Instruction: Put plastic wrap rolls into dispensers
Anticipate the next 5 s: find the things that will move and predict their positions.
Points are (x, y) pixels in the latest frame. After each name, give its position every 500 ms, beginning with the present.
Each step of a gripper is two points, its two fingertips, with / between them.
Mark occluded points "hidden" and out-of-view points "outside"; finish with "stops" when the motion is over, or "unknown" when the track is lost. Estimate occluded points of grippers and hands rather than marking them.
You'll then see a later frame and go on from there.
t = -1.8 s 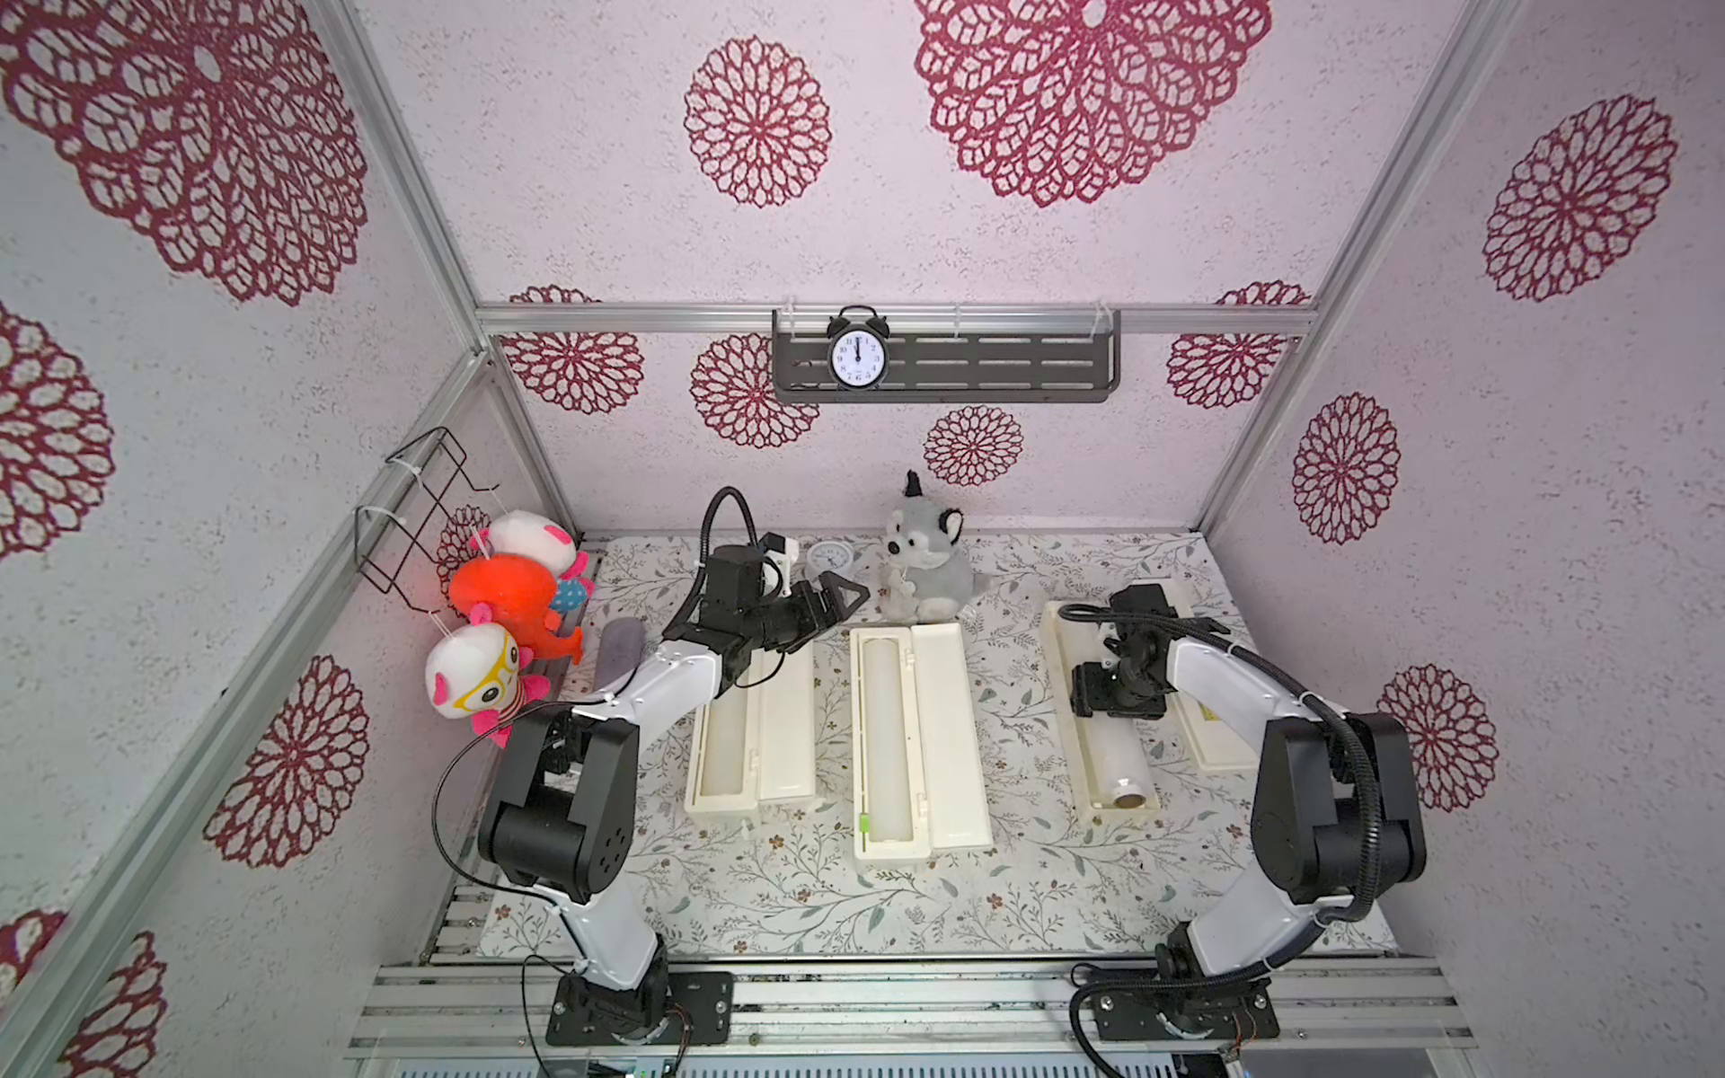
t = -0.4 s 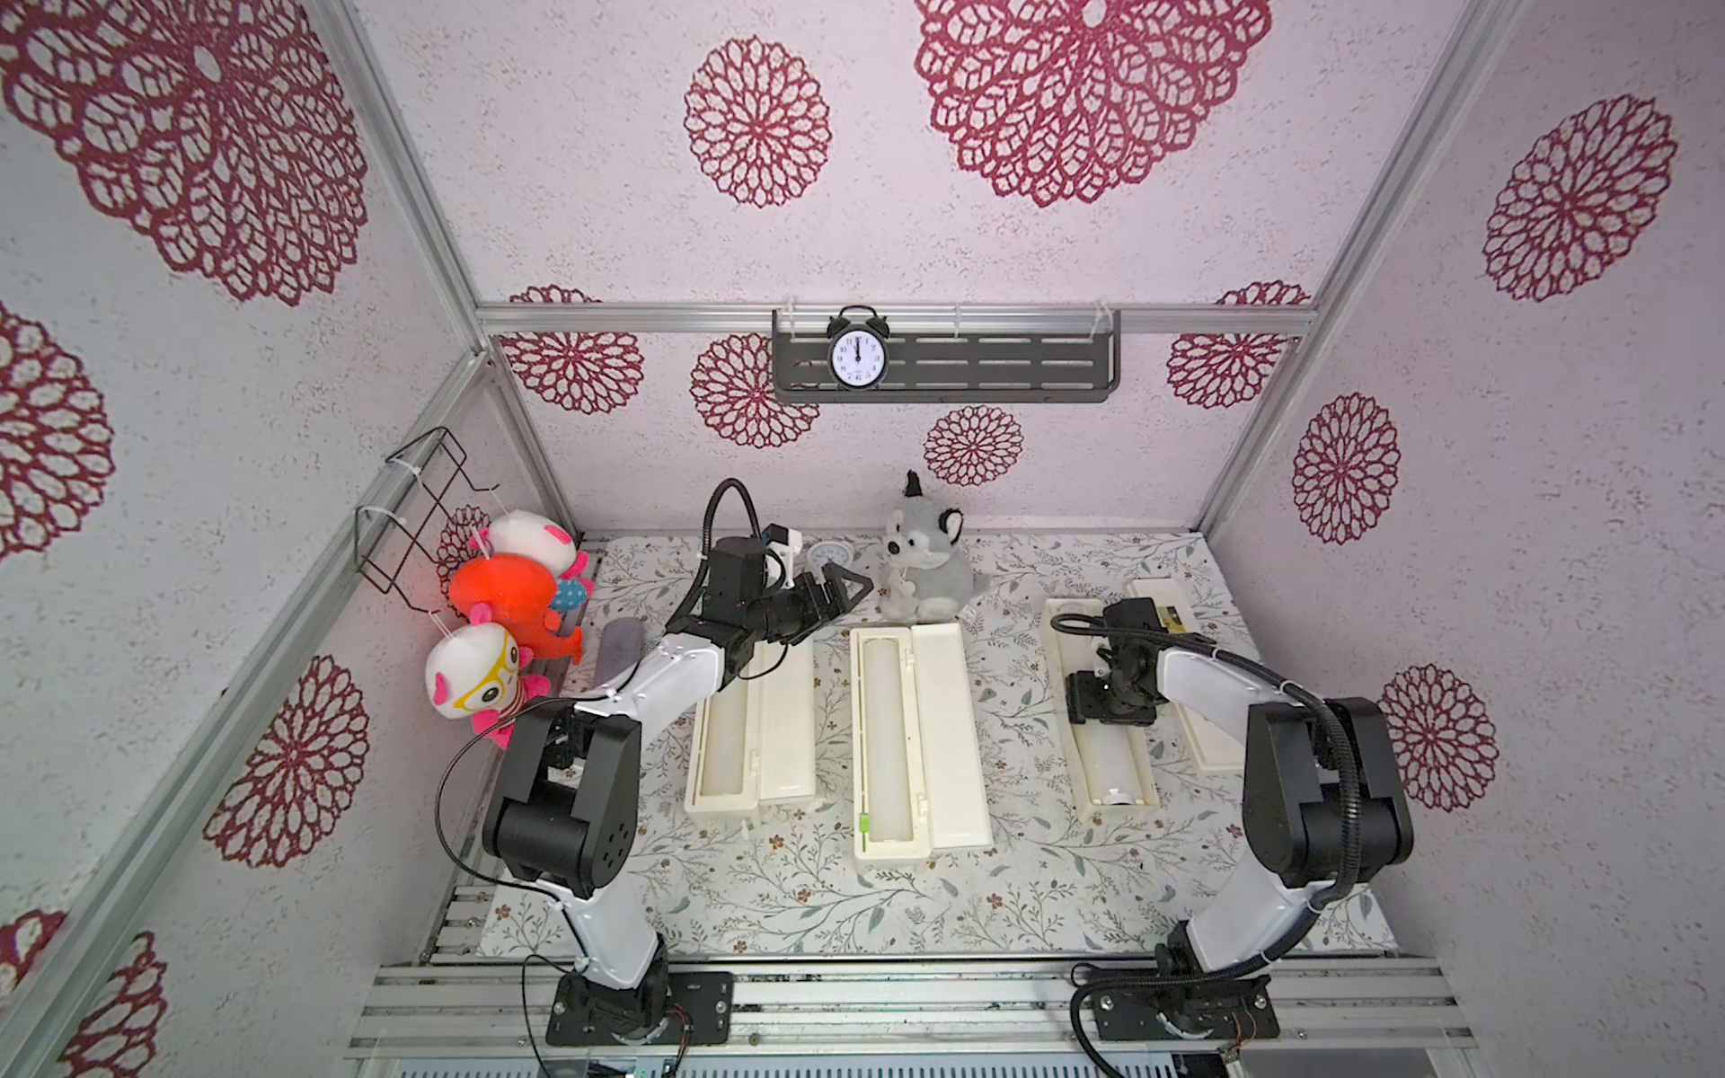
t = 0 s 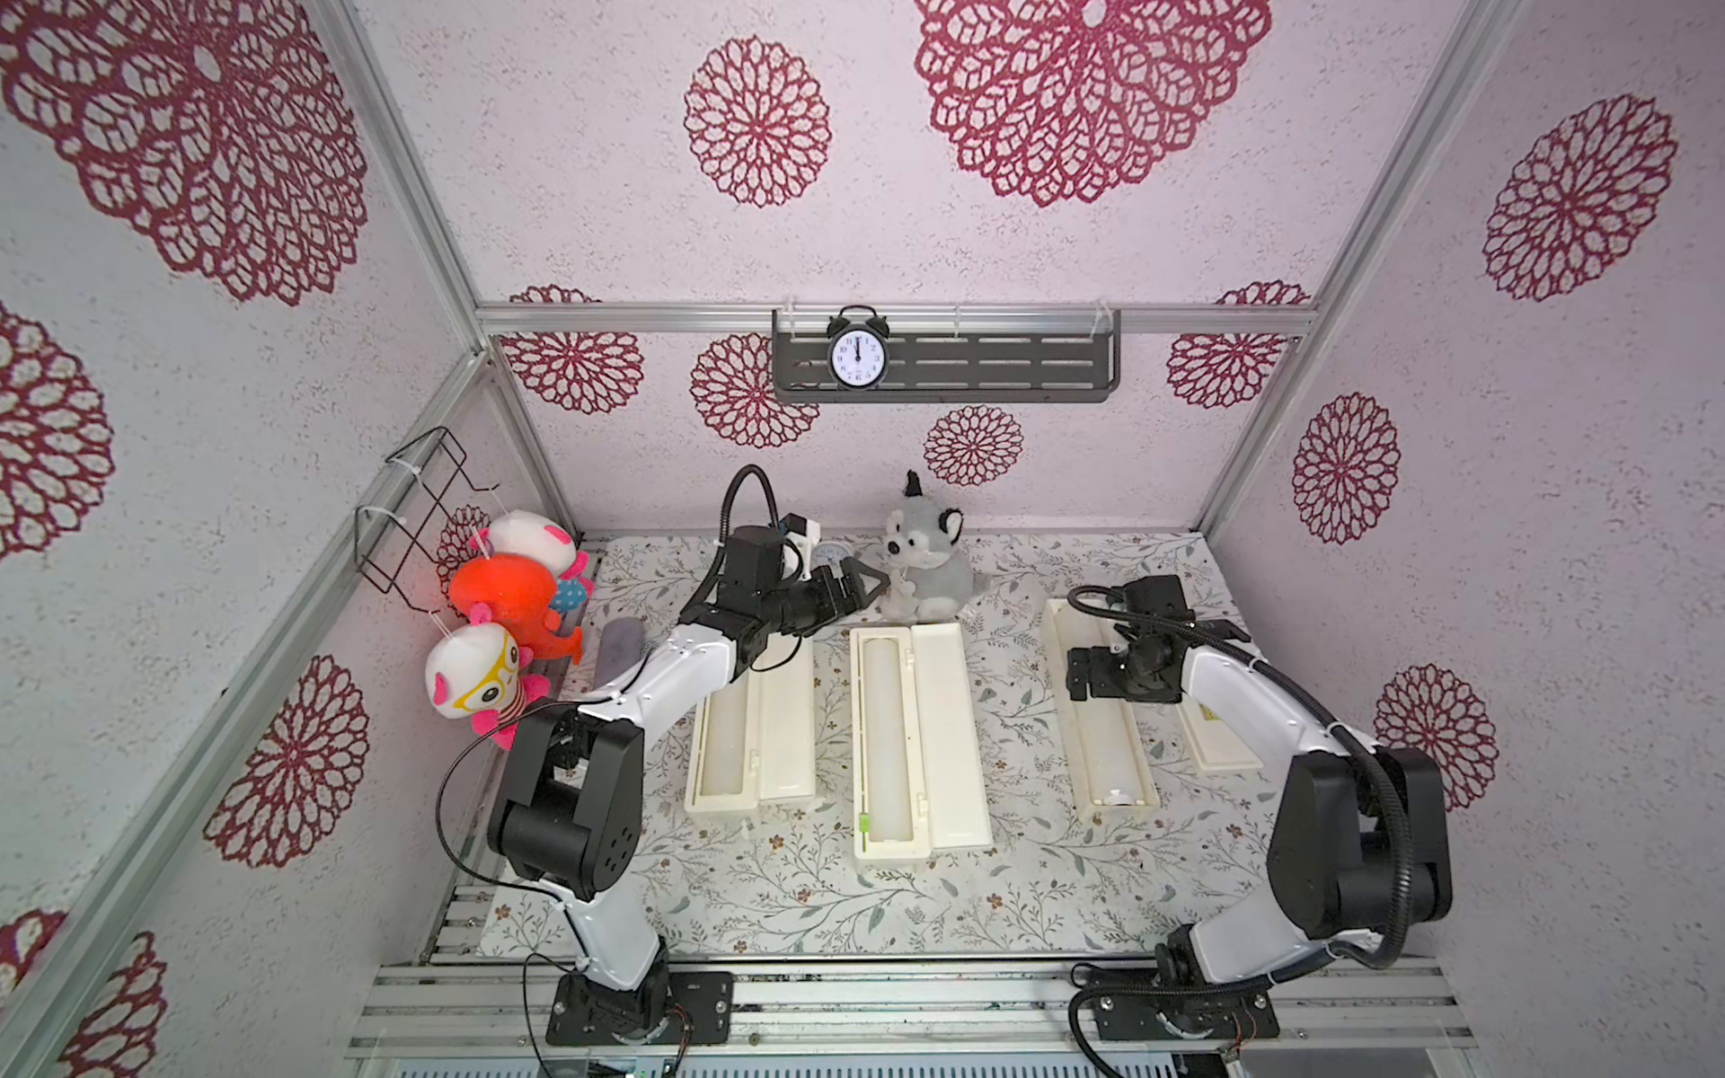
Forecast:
robot's left gripper: (846, 603)/(887, 581) (915, 607)/(959, 590) stops
robot's right gripper: (1071, 684)/(1136, 687) (1166, 674)/(1240, 676) (1193, 689)/(1258, 699) (1168, 666)/(1221, 674) (1162, 654)/(1224, 658) (1163, 641)/(1224, 645) (1142, 639)/(1201, 642) (1135, 645)/(1194, 646) (1142, 650)/(1204, 647) (1146, 652)/(1208, 652) (1140, 656)/(1195, 660)

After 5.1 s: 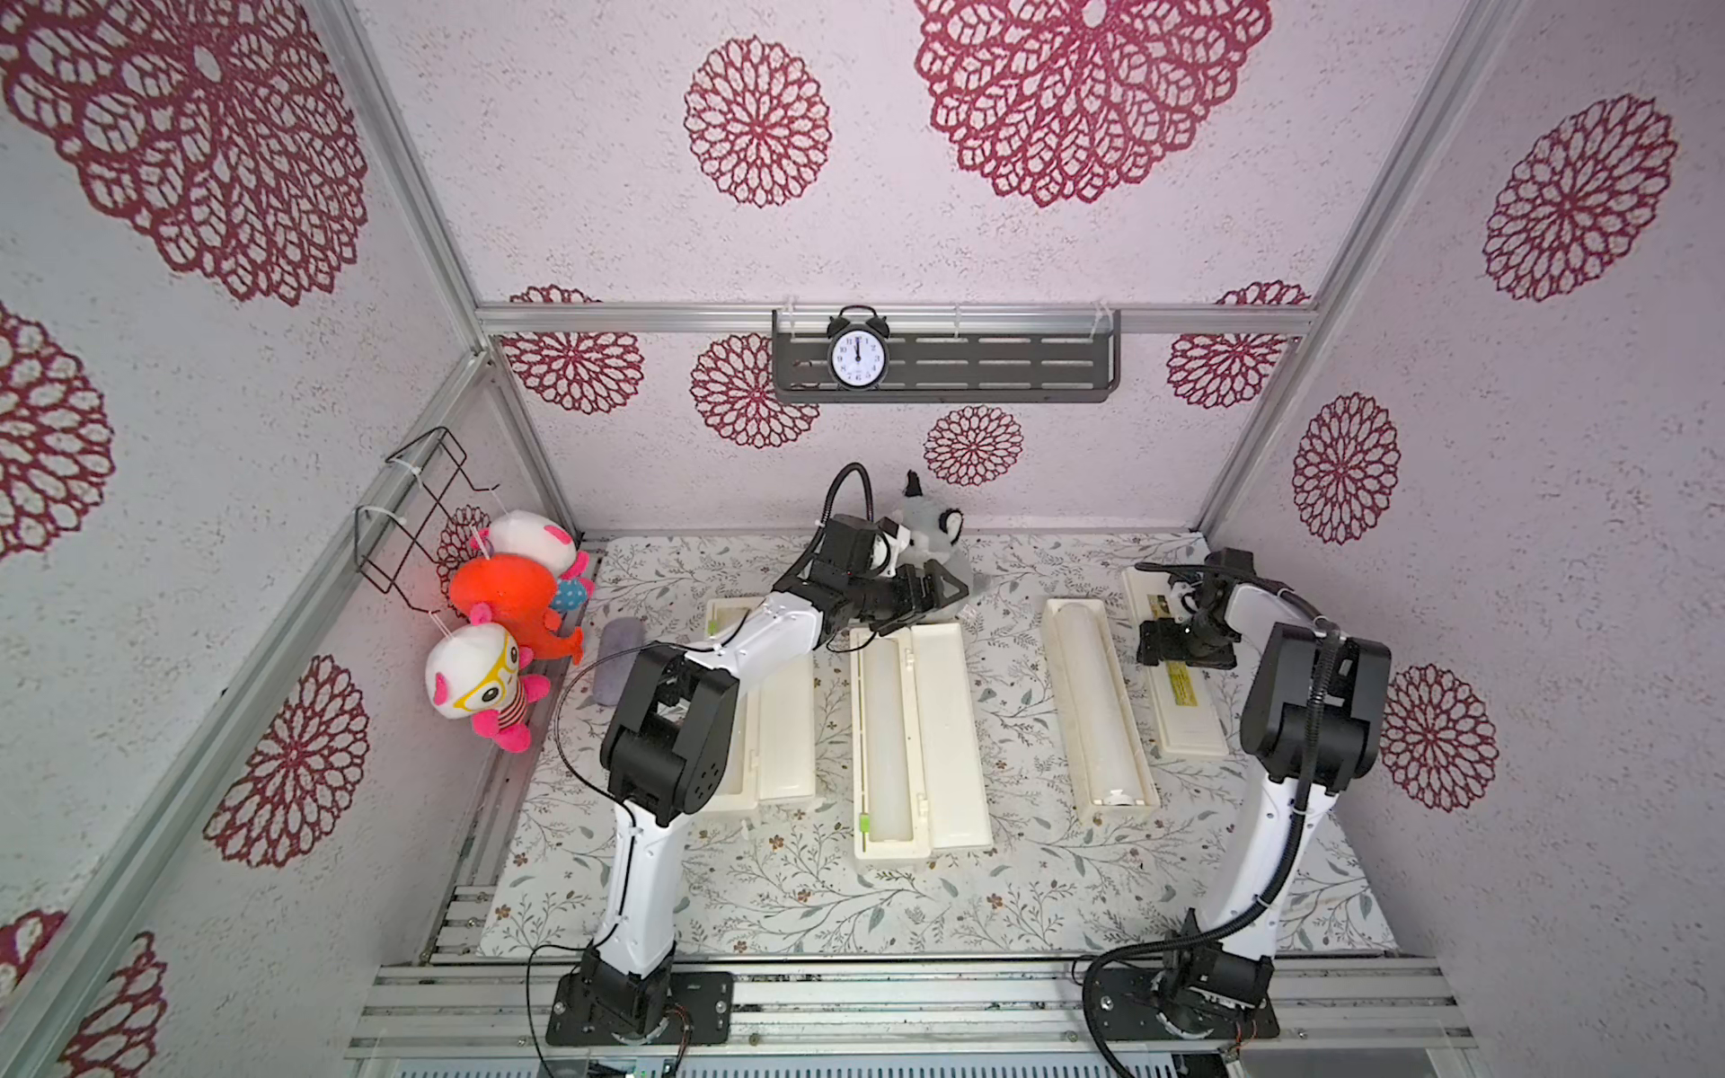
cream dispenser lid with yellow label: (1175, 663) (1175, 643) (1107, 689) stops
robot's left gripper: (923, 610)/(964, 589) (923, 617)/(965, 597) (944, 610)/(987, 593) (971, 611)/(1016, 590) (1014, 630)/(1057, 607) (1028, 649)/(1070, 625) (1043, 669)/(1085, 646) (1042, 676)/(1084, 653) stops
robot's right gripper: (1140, 657)/(1193, 660) (1141, 638)/(1197, 641) (1070, 679)/(1127, 679) (1069, 690)/(1130, 690) (1069, 687)/(1128, 684) (1071, 690)/(1128, 690) stops

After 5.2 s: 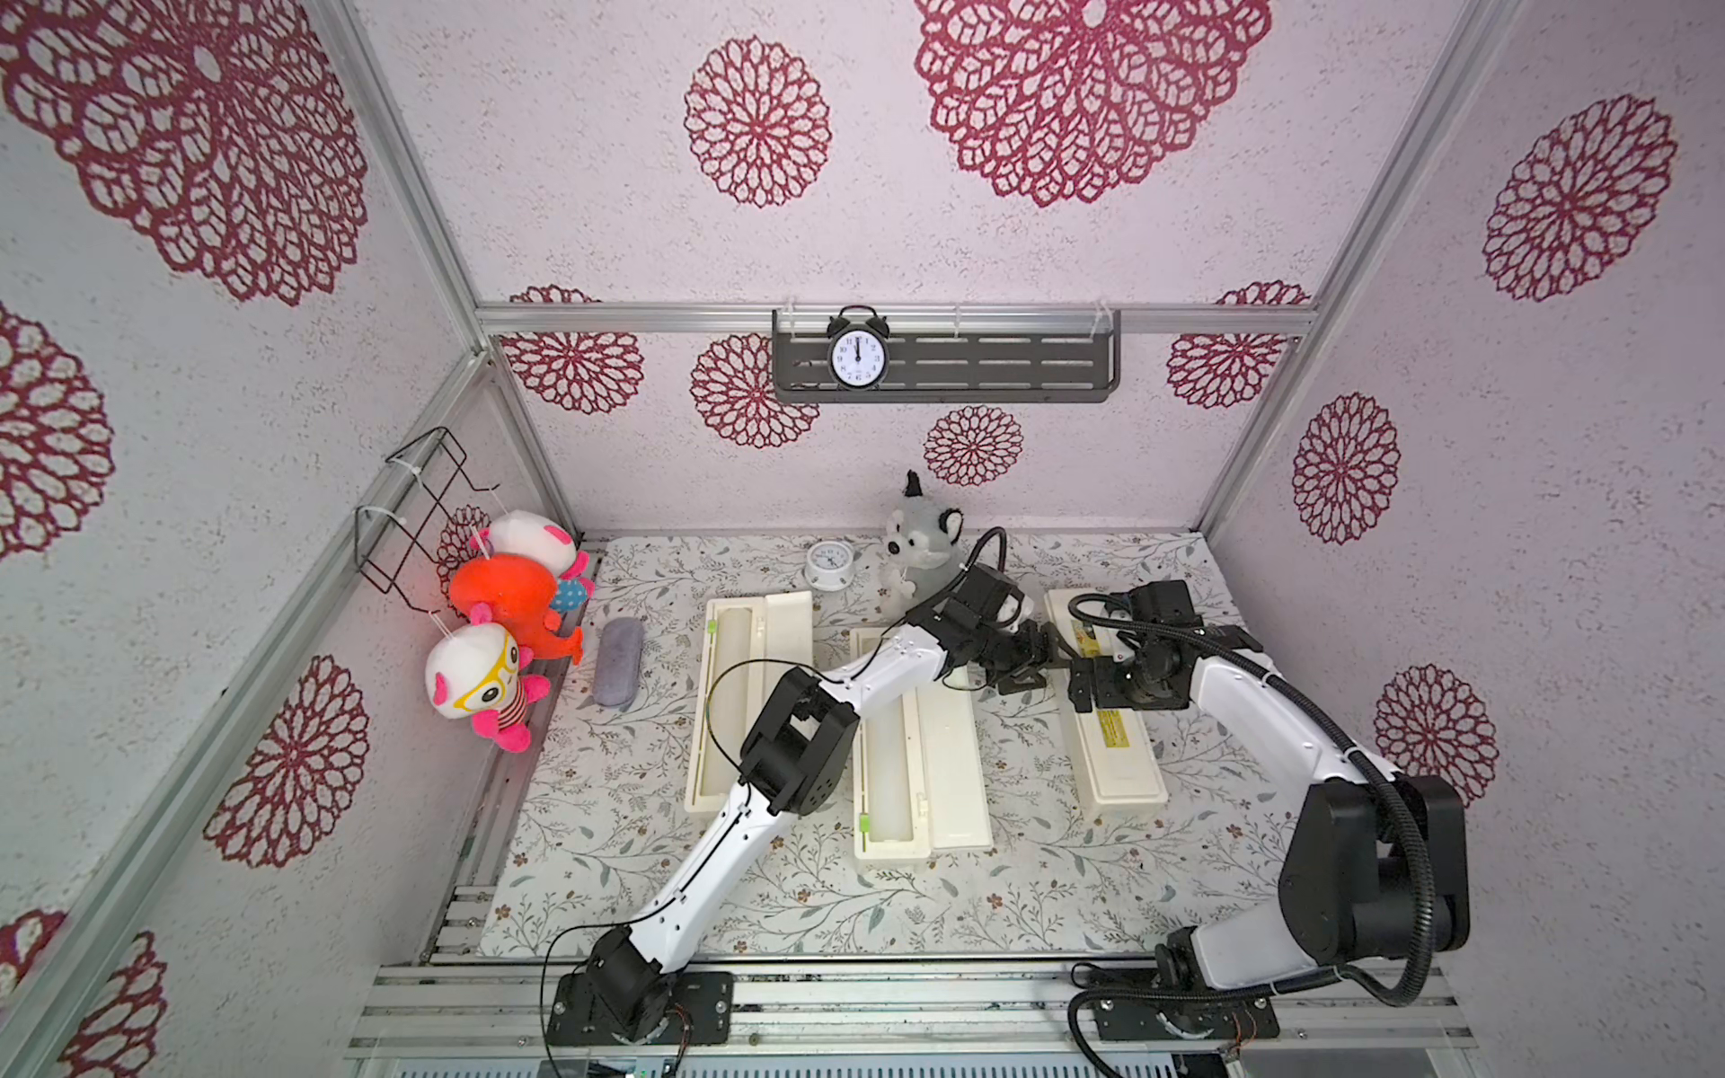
cream dispenser lid with yellow label: (1108, 695) (1105, 698) (1089, 698) (1060, 694) (1050, 693) stops
cream dispenser base tray: (1100, 709) (1100, 709) (1083, 709) (1057, 704) (1047, 703) stops
cream hinged dispenser with green slider: (919, 741) (919, 741) (919, 741) (919, 741) (919, 741) (917, 741) (903, 741) (898, 741) (891, 742) stops
robot's left gripper: (1047, 683)/(1082, 664) (1046, 686)/(1081, 666) (1041, 686)/(1076, 667) (1029, 685)/(1063, 666) (1023, 687)/(1059, 669) (1022, 690)/(1057, 673) (1020, 688)/(1056, 671) (1015, 690)/(1049, 673) (1001, 716)/(1036, 701) stops
robot's right gripper: (1073, 694)/(1140, 693) (1096, 711)/(1153, 731) (1070, 707)/(1110, 731) (1046, 730)/(1076, 755) (1047, 725)/(1066, 751) (1029, 735)/(1055, 770) (1018, 727)/(1047, 761) (1012, 719)/(1045, 759) (1009, 727)/(1043, 767) (1010, 733)/(1034, 771) (981, 747)/(1013, 788)

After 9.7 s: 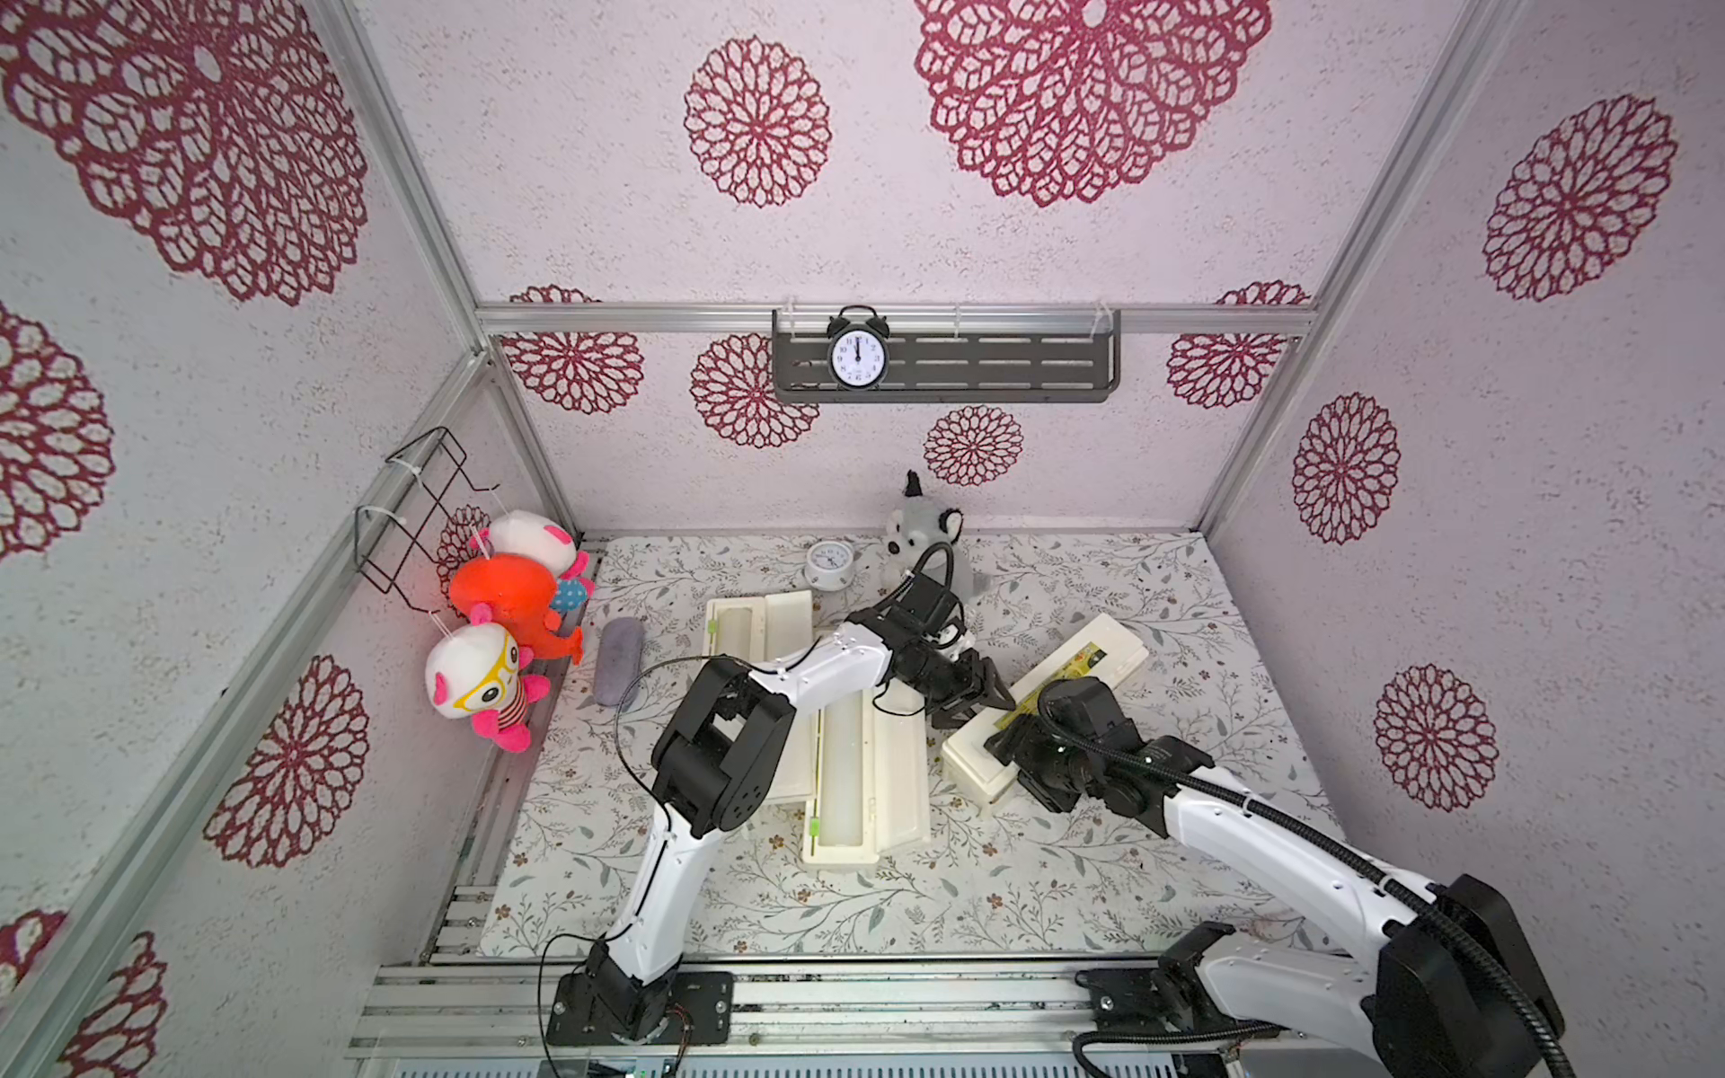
robot's left gripper: (985, 727)/(1017, 709) (986, 725)/(1017, 708) (986, 729)/(1019, 712) (984, 743)/(1020, 728) (984, 752)/(1021, 738) (984, 758)/(1021, 746) (985, 758)/(1021, 746) (985, 759)/(1021, 747) (984, 759)/(1019, 749) (991, 758)/(1026, 749) (1015, 734)/(1048, 722)
robot's right gripper: (986, 745)/(1017, 775) (987, 743)/(1018, 773) (989, 745)/(1020, 776) (993, 753)/(1031, 785) (1003, 774)/(1045, 804) (996, 770)/(1031, 801) (994, 769)/(1024, 803) (999, 771)/(1023, 801) (1004, 780)/(1026, 808) (1039, 749)/(1065, 782) (1074, 707)/(1100, 734)

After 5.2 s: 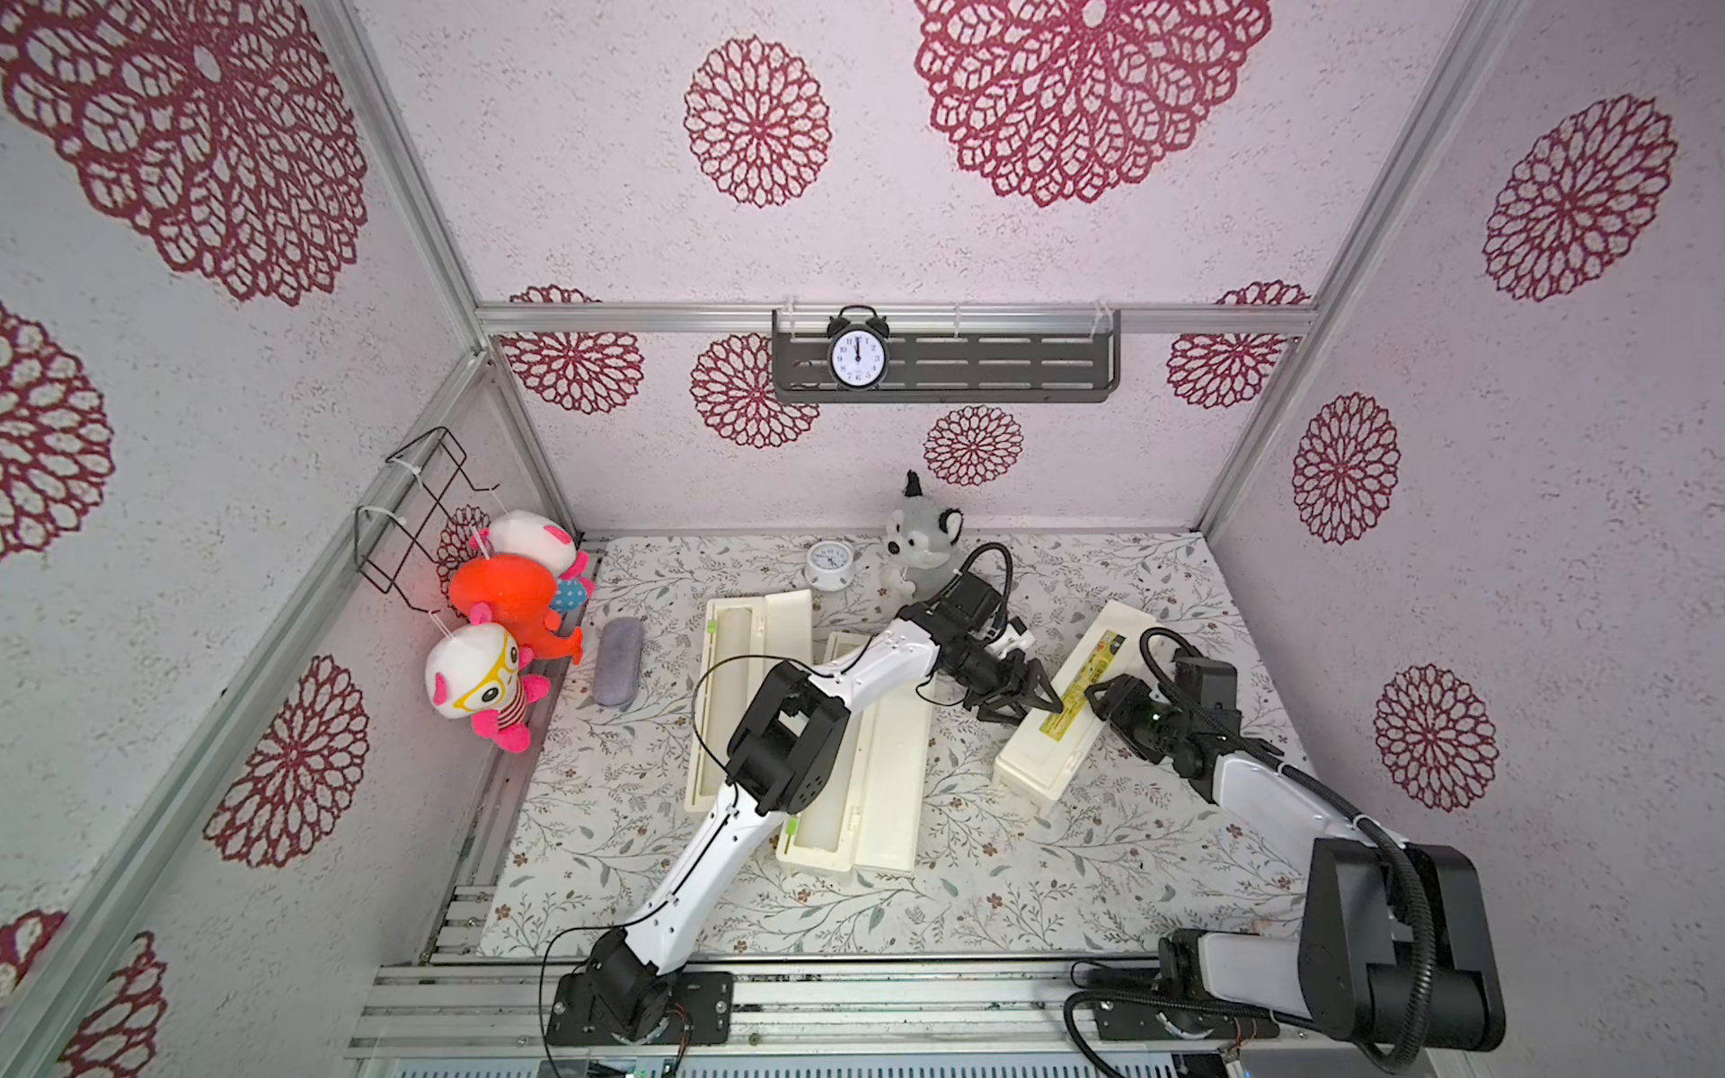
robot's left gripper: (1028, 721)/(1059, 709) (1034, 717)/(1063, 705) (1023, 746)/(1052, 735) (1014, 734)/(1046, 719) (1025, 668)/(1054, 651) (1038, 669)/(1065, 652) (1039, 670)/(1065, 655) (1040, 674)/(1068, 660) stops
robot's right gripper: (1089, 693)/(1113, 716) (1088, 684)/(1106, 704) (1070, 694)/(1092, 711) (1063, 703)/(1100, 724) (1082, 662)/(1112, 684) (1085, 637)/(1104, 654) (1088, 634)/(1104, 651) (1091, 632)/(1113, 650) (1098, 616)/(1113, 633) (1104, 619)/(1125, 641) (1063, 658)/(1105, 682)

